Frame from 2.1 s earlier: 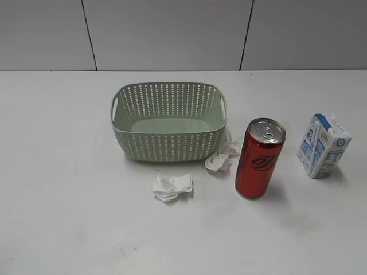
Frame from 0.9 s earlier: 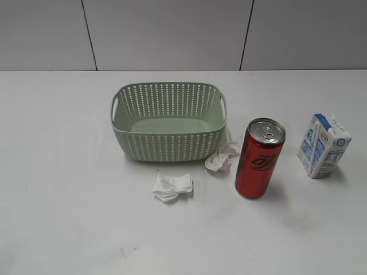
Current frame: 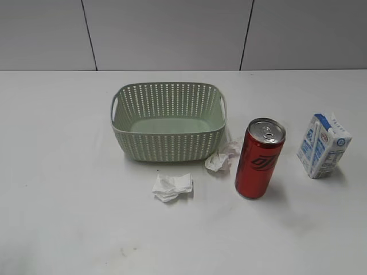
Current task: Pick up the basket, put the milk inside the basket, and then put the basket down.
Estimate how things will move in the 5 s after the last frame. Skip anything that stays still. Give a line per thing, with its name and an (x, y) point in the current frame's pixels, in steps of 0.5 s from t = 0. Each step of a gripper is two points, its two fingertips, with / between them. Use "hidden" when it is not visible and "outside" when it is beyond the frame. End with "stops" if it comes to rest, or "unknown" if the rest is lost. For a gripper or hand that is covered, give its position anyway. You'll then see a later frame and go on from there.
green plastic basket: (169, 121) (169, 121) (169, 121) (169, 121) (169, 120) (169, 108) (159, 106) (131, 135) (115, 163) (112, 168) (112, 168)
robot's left gripper: outside outside (39, 73)/(74, 74) (94, 93)/(124, 94) (104, 121)/(129, 122) (125, 123)/(126, 123) (114, 97)/(114, 97) (68, 146)/(69, 146) (57, 166)/(58, 166) stops
robot's right gripper: outside outside outside outside outside outside outside outside outside (360, 111)/outside (338, 134)/(340, 134)

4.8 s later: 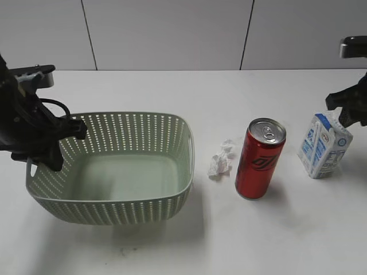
robot's right gripper: (344, 125)/(364, 124) (340, 130)/(340, 130) outside outside (360, 146)/outside outside outside outside (344, 122)/outside (315, 136)/(348, 132) (312, 148)/(336, 146)

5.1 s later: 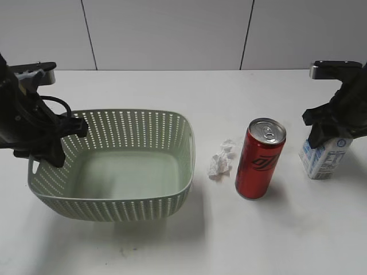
green plastic basket: (112, 164) (114, 164) (113, 166) (140, 176) (150, 177) (145, 180) (143, 184) (143, 182) (144, 182) (140, 178) (124, 163)
blue and white milk carton: (325, 146) (338, 125) (353, 93) (275, 100) (199, 138) (176, 169) (171, 175) (169, 171) (170, 170) (166, 165) (148, 149)
robot's left gripper: (59, 162)/(59, 162) (60, 162)/(61, 162) (60, 164)/(60, 164) (97, 170)/(97, 170) (95, 170)/(95, 170) (89, 170)/(89, 170) (84, 173)/(85, 173) (84, 173)/(84, 173) (87, 175)/(87, 175) (83, 173)/(83, 173) (68, 165)/(68, 165)
robot's right gripper: (313, 148)/(334, 147) (320, 143)/(337, 142) (356, 85)/outside (274, 76)/(295, 69) (167, 144)/(184, 132) (164, 168)/(179, 155) (158, 176)/(187, 147) (179, 86)/(214, 61) (314, 52)/(352, 43) outside outside

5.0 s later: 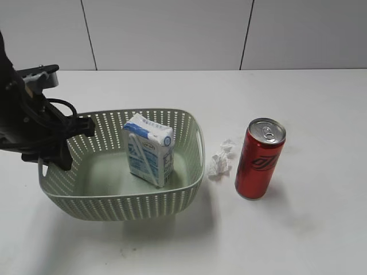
green plastic basket: (124, 164) (126, 158) (132, 149) (142, 136) (163, 112) (160, 116) (161, 118) stops
blue and white milk carton: (148, 150) (150, 145) (155, 137) (163, 126) (181, 104) (177, 107) stops
robot's left gripper: (68, 166)/(68, 166) (71, 160)/(72, 160) (74, 155)/(74, 155) (90, 132)/(90, 132) (118, 110)/(118, 110) (115, 115)/(119, 114) (96, 111)/(129, 106) (16, 76)/(54, 76) outside outside outside

